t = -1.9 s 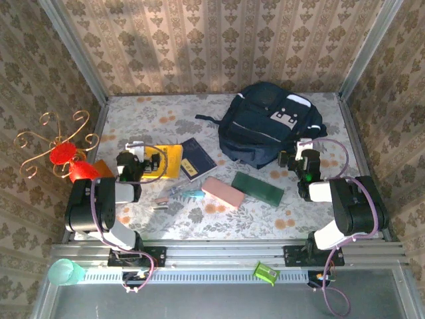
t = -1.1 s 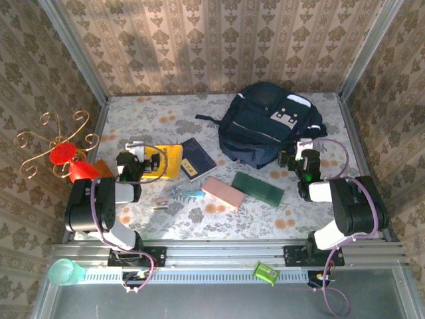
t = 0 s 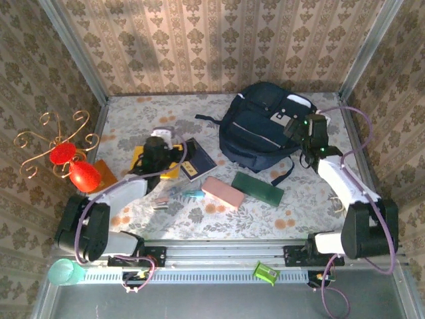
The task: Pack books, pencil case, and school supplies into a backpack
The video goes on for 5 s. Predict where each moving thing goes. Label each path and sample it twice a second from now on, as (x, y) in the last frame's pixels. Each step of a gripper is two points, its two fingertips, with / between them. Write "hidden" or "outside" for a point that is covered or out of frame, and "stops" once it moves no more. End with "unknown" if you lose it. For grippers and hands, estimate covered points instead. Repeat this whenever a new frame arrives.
navy backpack: (267, 126) (268, 126) (269, 126) (265, 125) (259, 126) (252, 127) (246, 128) (240, 129) (236, 130) stops
left gripper: (195, 145)/(193, 154) (228, 147)/(227, 155) (244, 148)/(244, 154) (237, 144)/(237, 149) (226, 137)/(226, 141) (220, 134)/(219, 138) (231, 148)/(231, 151) (243, 161)/(242, 164) (252, 170)/(251, 174) (247, 163)/(245, 168) (244, 159)/(242, 164)
right gripper: (290, 122)/(285, 133) (292, 132)/(289, 140) (287, 137)/(286, 142) (282, 136)/(281, 140) (285, 138)/(285, 142) (287, 140)/(286, 143) (280, 137)/(280, 141) (273, 134)/(273, 138) (268, 132)/(268, 136) stops

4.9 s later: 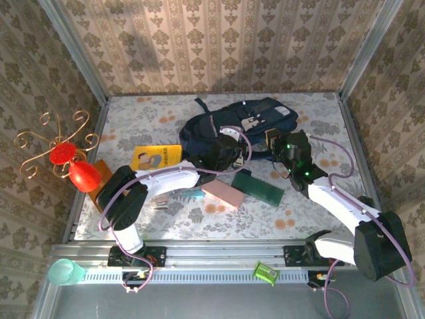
navy backpack: (236, 130) (237, 130) (238, 131) (240, 130) (243, 129) (245, 128) (249, 128) (252, 126) (252, 124) (252, 124) (255, 125)
left gripper: (243, 158)/(241, 163) (247, 162)/(245, 167) (251, 166)/(249, 171) (252, 168)/(249, 172) (247, 165)/(244, 169) (239, 163)/(237, 167) (226, 165)/(224, 169) (221, 168)/(218, 171) (228, 168)/(225, 171) stops
right gripper: (267, 132)/(267, 136) (269, 134)/(269, 138) (271, 136)/(271, 140) (272, 137)/(272, 141) (273, 136)/(273, 140) (274, 137)/(274, 141) (280, 140)/(280, 144) (283, 141)/(282, 146) (279, 139)/(277, 145) (267, 144)/(266, 149) (265, 146)/(264, 151)

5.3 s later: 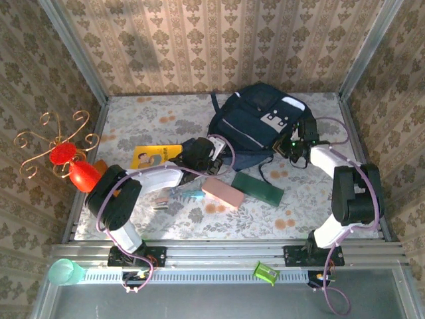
navy backpack: (258, 126) (260, 127) (261, 128) (259, 126) (255, 129) (250, 130) (248, 131) (247, 130) stops
green pencil case: (258, 189) (258, 189) (258, 189) (258, 189) (258, 190) (260, 193) (263, 198) stops
left gripper: (222, 167)/(219, 170) (229, 168)/(226, 172) (233, 167)/(230, 171) (225, 164)/(222, 169) (218, 164)/(215, 168) (224, 170)/(222, 174) (232, 167)/(230, 171) (228, 168)/(225, 172) (223, 167)/(220, 173) (235, 168)/(230, 175) (240, 163)/(235, 170)
right gripper: (275, 144)/(274, 148) (271, 140)/(269, 145) (261, 147)/(259, 153) (261, 144)/(260, 148) (271, 143)/(270, 147) (270, 148)/(268, 153) (259, 159)/(257, 164) (265, 160)/(264, 164) (271, 154)/(270, 158) stops

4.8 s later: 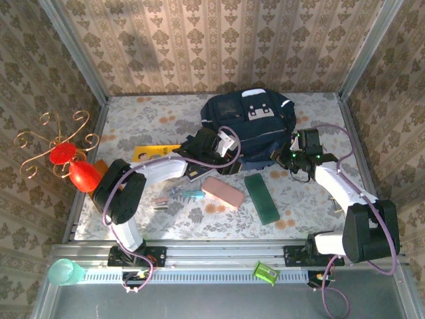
navy backpack: (248, 128) (250, 127) (252, 125) (253, 122) (254, 120) (255, 120) (250, 124) (247, 129) stops
left gripper: (242, 165)/(237, 173) (236, 161)/(233, 167) (228, 156)/(225, 160) (217, 146)/(215, 150) (211, 138)/(209, 142) (211, 136)/(209, 140) (197, 138)/(195, 146) (242, 150)/(236, 158) (258, 154)/(251, 159) (255, 144)/(251, 146) (234, 110)/(232, 112)
right gripper: (273, 154)/(272, 158) (277, 153)/(276, 157) (282, 149)/(281, 153) (287, 142)/(285, 146) (287, 138)/(286, 142) (287, 138)/(286, 142) (277, 148)/(276, 152) (267, 159)/(266, 163) (267, 159)/(266, 163) (266, 159)/(265, 163) (261, 157)/(260, 164)

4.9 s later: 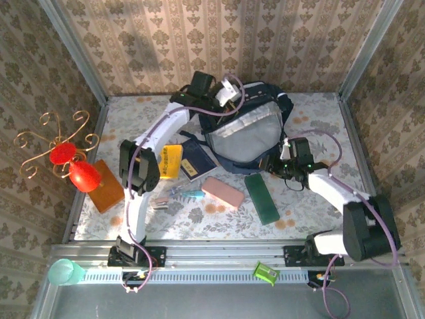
yellow book: (156, 161) (156, 161) (156, 161) (156, 161) (156, 161) (156, 161) (156, 162) (152, 165) (152, 165) (161, 157) (170, 152)
left gripper: (234, 110)/(232, 112) (234, 110)/(232, 112) (234, 109)/(231, 111) (228, 108)/(223, 112) (204, 127)/(202, 133) (180, 147)/(181, 154) (161, 162)/(164, 171) (158, 163)/(163, 171) (158, 162)/(162, 170) (161, 159)/(164, 164) (166, 156)/(168, 159)
right gripper: (262, 160)/(260, 167) (258, 144)/(261, 154) (253, 127)/(259, 140) (242, 116)/(247, 128) (215, 125)/(219, 137) (188, 135)/(192, 146) (167, 144)/(170, 154) (169, 149)/(174, 158) (172, 149)/(176, 156) (183, 144)/(185, 150) (192, 146)/(194, 151)

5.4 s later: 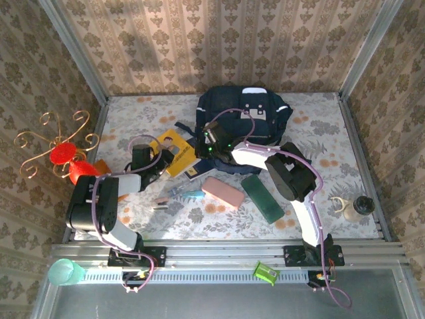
yellow book: (173, 152) (174, 147) (178, 140) (196, 130) (225, 122) (277, 116) (291, 130) (287, 140) (275, 156) (259, 165) (252, 160)
left gripper: (170, 153)/(173, 156) (169, 152)/(172, 155) (171, 148)/(173, 151) (183, 140)/(185, 144) (205, 137)/(206, 141) (237, 144)/(235, 155) (251, 157)/(244, 164) (249, 154)/(244, 158) (245, 144)/(242, 147) (242, 131)/(240, 134) (242, 126)/(240, 129)
right gripper: (196, 150)/(198, 156) (196, 152)/(198, 158) (201, 143)/(202, 150) (216, 129)/(216, 136) (239, 129)/(239, 133) (288, 125)/(287, 129) (300, 139)/(298, 143) (297, 149)/(295, 152) (287, 163)/(286, 166) (272, 169)/(272, 173) (264, 163)/(263, 166)

